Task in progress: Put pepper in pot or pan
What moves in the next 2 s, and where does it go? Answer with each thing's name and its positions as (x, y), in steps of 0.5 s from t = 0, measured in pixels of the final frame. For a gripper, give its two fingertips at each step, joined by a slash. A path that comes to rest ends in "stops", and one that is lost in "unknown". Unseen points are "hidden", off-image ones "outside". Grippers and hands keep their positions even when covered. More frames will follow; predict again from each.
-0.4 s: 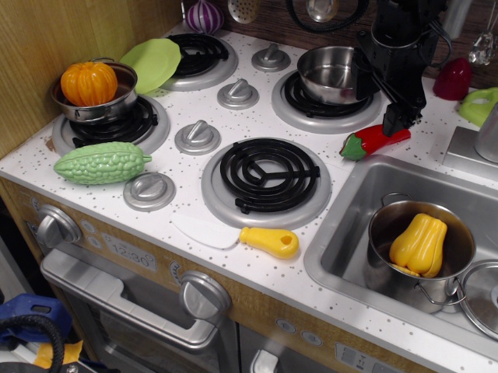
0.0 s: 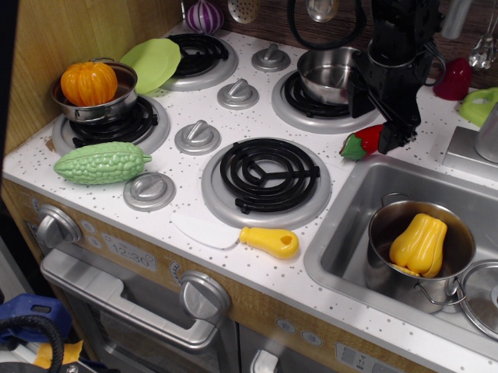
red chili pepper with green stem: (373, 141) (373, 141) (377, 143) (359, 113) (341, 83)
black robot gripper: (354, 116)/(384, 152) (345, 135)/(374, 168) (354, 145)/(375, 168) (339, 113)/(359, 137) (324, 82)/(343, 106)

